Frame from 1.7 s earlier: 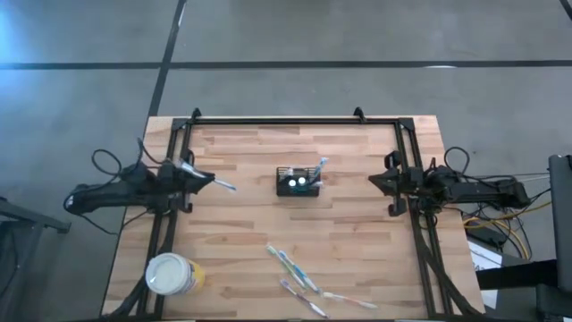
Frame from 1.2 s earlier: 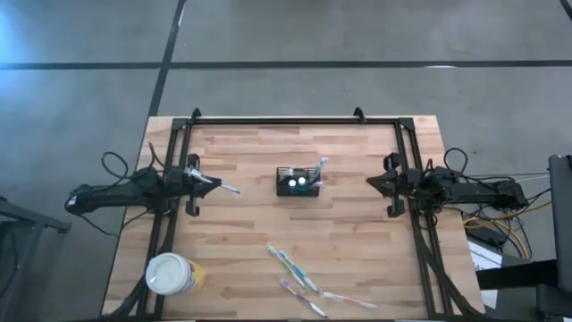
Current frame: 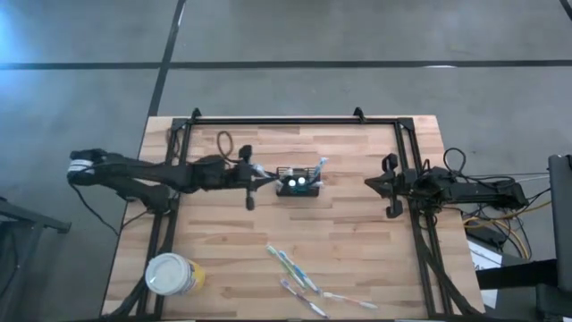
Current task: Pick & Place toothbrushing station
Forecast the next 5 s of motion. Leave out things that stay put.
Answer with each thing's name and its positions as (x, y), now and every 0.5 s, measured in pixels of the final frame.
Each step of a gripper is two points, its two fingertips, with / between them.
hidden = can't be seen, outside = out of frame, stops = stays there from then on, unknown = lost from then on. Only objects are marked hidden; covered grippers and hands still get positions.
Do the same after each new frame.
light blue and white toothbrush: (269, 176) (277, 177) (283, 179) stops
robot's left gripper: (276, 172)/(276, 174) (287, 172)/(287, 174) (290, 175)/(290, 177) (292, 178)/(292, 180) (292, 175)/(293, 182) (287, 168)/(289, 183) (275, 163)/(277, 180) (240, 166)/(241, 173) (230, 179)/(230, 179) (230, 184)/(230, 184) (229, 187)/(229, 187)

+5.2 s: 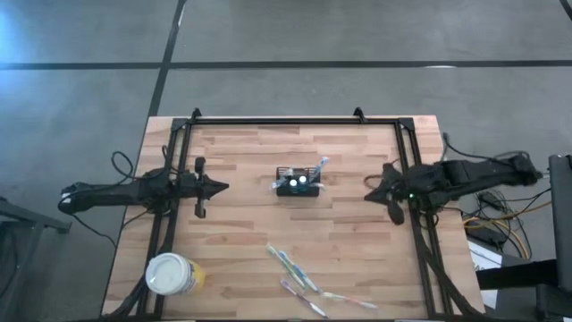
orange and white toothbrush: (349, 301) (349, 301) (349, 301) (349, 301) (349, 300) (345, 294) (334, 266) (335, 235) (357, 206) (374, 195) (377, 194)
robot's right gripper: (364, 200)/(364, 199) (352, 251)/(352, 251) (341, 294)/(341, 284) (343, 309)/(343, 294) (345, 302)/(346, 292) (344, 295)/(344, 294) (331, 274)/(331, 273) (329, 234)/(329, 233) (358, 202)/(358, 202) (374, 195)/(374, 195) (379, 192)/(379, 192)

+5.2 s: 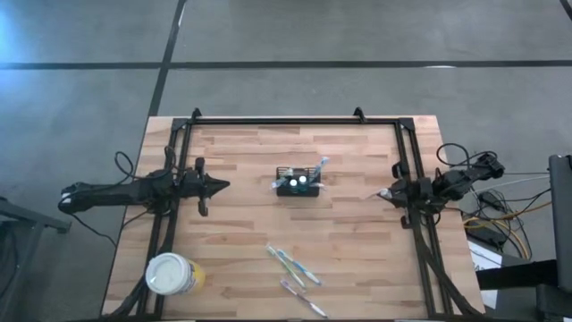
orange and white toothbrush: (375, 195) (372, 197) (374, 190) (373, 184) (344, 202) (314, 209) (310, 192) (312, 178) stops
robot's right gripper: (377, 194)/(377, 194) (374, 196)/(374, 196) (373, 194)/(373, 194) (376, 179)/(376, 179) (343, 202)/(343, 202) (313, 209)/(313, 209) (311, 188)/(311, 188) (314, 174)/(314, 174) (315, 167)/(315, 167) (314, 166)/(314, 166) (310, 171)/(310, 171)

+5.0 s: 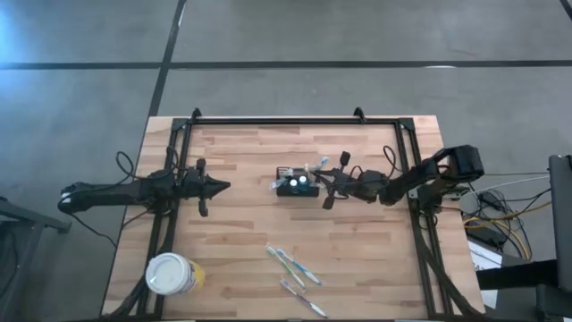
robot's right gripper: (310, 171)/(310, 171) (314, 173)/(314, 173) (315, 178)/(315, 178) (314, 178)/(315, 178) (317, 179)/(320, 171) (333, 177)/(335, 166) (362, 175)/(362, 175) (373, 178)/(373, 178) (368, 181)/(368, 181) (367, 181)/(367, 181) (342, 208)/(342, 208)

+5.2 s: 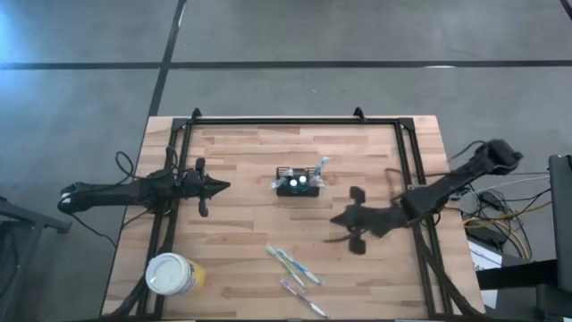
blue and white toothbrush: (299, 267) (299, 267) (299, 267) (299, 267) (299, 267) (299, 267) (299, 266) (296, 259) (282, 240) (313, 223) (344, 205)
robot's right gripper: (331, 220)/(331, 220) (298, 251)/(298, 250) (286, 264)/(290, 253) (291, 262)/(294, 252) (292, 260)/(295, 251) (290, 263)/(293, 254) (293, 264)/(295, 256) (297, 254)/(297, 254) (285, 240)/(285, 240) (305, 223)/(305, 223) (344, 202)/(344, 202)

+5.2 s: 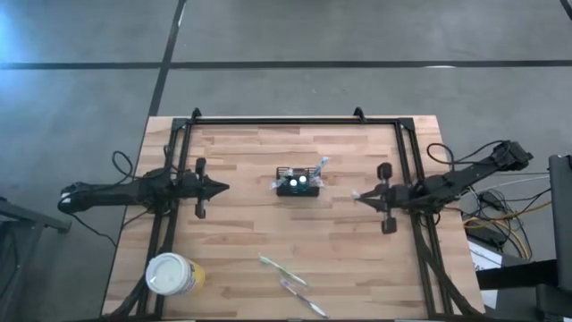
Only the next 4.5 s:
blue and white toothbrush: (357, 199) (369, 193) (371, 191) (358, 184) (329, 177) (301, 178) (279, 178) (282, 173) (275, 173) (236, 167)
robot's left gripper: (230, 187)/(230, 187) (229, 186)/(229, 186) (228, 185)/(228, 185) (238, 165)/(238, 171) (269, 153)/(269, 172) (289, 155)/(288, 174) (290, 157)/(288, 176) (288, 171)/(288, 173) (283, 171)/(283, 173) (245, 164)/(245, 166)
robot's right gripper: (354, 198)/(354, 198) (368, 194)/(368, 194) (371, 192)/(371, 192) (361, 186)/(361, 186) (327, 174)/(327, 174) (296, 171)/(296, 171) (284, 174)/(284, 174) (285, 173)/(285, 173) (297, 170)/(297, 167) (346, 169)/(345, 165)

